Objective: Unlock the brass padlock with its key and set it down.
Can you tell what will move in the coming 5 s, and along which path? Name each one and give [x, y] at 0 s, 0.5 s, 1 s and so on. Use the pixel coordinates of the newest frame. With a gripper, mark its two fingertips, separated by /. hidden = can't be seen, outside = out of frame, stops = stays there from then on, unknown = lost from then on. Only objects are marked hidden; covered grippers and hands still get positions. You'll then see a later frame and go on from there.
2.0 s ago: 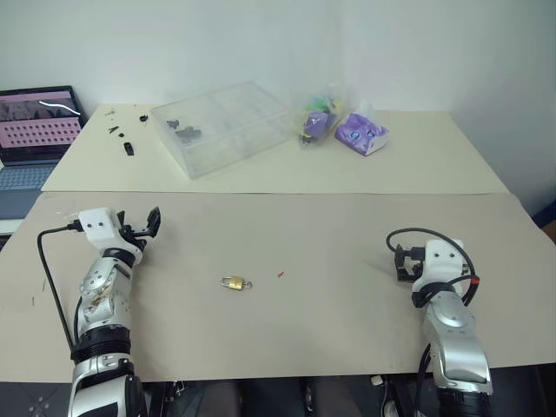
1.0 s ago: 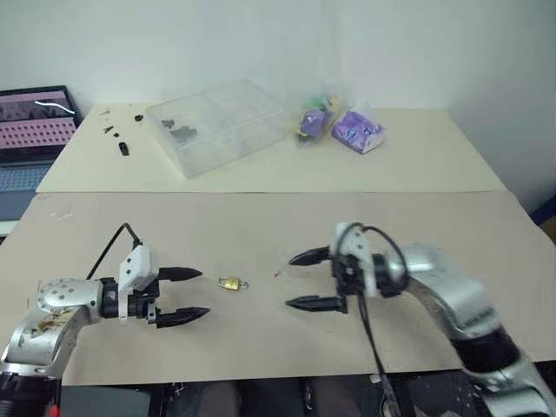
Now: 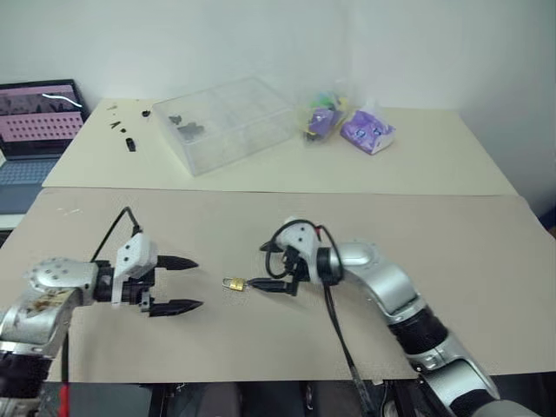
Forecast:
brass padlock: [234, 283] [234, 283] [235, 281] [240, 278] [243, 277] [243, 276] [239, 247] [242, 238] [248, 246] stops
small silver key: [248, 285] [248, 285] [250, 283] [255, 281] [258, 280] [257, 278] [254, 249] [259, 240] [265, 248] stops
left gripper: [199, 265]/[203, 303] [235, 263]/[231, 299] [242, 272]/[235, 308] [247, 270]/[239, 306] [253, 268]/[247, 299] [254, 270]/[251, 285] [250, 242]/[248, 256] [253, 233]/[252, 248] [259, 239]/[258, 255] stops
right gripper: [259, 248]/[246, 282] [305, 236]/[285, 267] [311, 230]/[288, 258] [313, 230]/[289, 257] [314, 228]/[289, 255] [320, 226]/[296, 254] [308, 237]/[304, 223] [270, 262]/[269, 238] [267, 258]/[264, 235] [267, 252]/[266, 240] [266, 250]/[266, 247]

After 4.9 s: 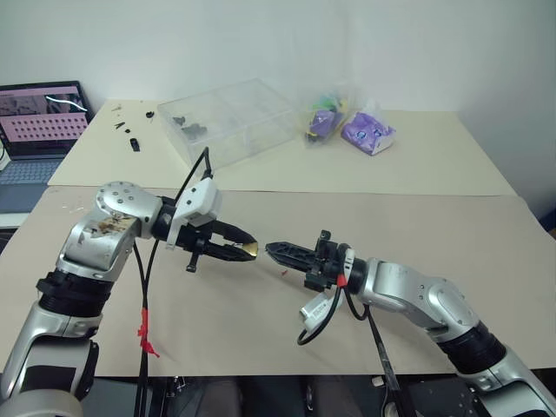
right gripper: [266, 250]/[266, 247] [265, 250]/[265, 250] [264, 249]/[264, 251] [264, 248]/[262, 241] [257, 249]/[254, 239] [253, 249]/[249, 241] [252, 247]/[249, 241] [252, 247]/[249, 241] [252, 246]/[249, 240] [250, 248]/[247, 233] [251, 246]/[248, 235]

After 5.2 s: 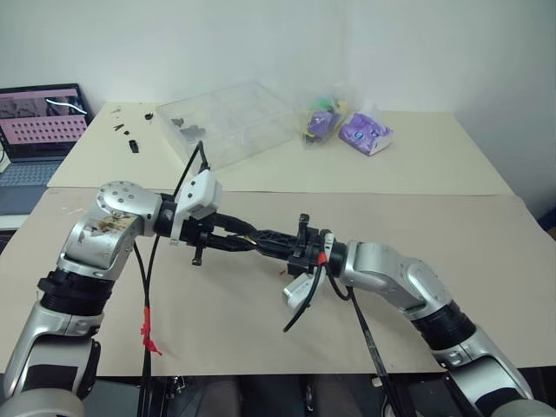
brass padlock: [245, 240] [244, 241] [245, 241] [246, 240] [248, 240] [249, 239] [249, 235] [249, 230] [251, 231] [260, 237] [260, 277]
left gripper: [257, 232]/[255, 248] [260, 225]/[259, 256] [237, 177]/[242, 206] [238, 223]/[237, 227] [243, 228]/[242, 232] [244, 234]/[243, 237] [244, 234]/[244, 237] [243, 234]/[242, 237] [238, 234]/[237, 237] [231, 243]/[230, 246] [242, 263]/[241, 266]
right gripper: [252, 245]/[248, 235] [252, 246]/[248, 235] [253, 246]/[249, 235] [254, 246]/[251, 235] [256, 245]/[252, 235] [257, 244]/[253, 234] [257, 241]/[253, 230] [257, 237]/[253, 226] [259, 239]/[256, 229] [268, 247]/[264, 236] [265, 285]/[263, 275]

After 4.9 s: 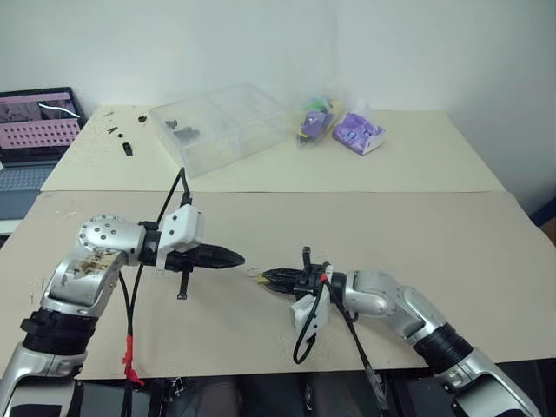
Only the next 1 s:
left gripper: [245, 259]/[244, 262] [229, 279]/[228, 282] [226, 288]/[224, 292]

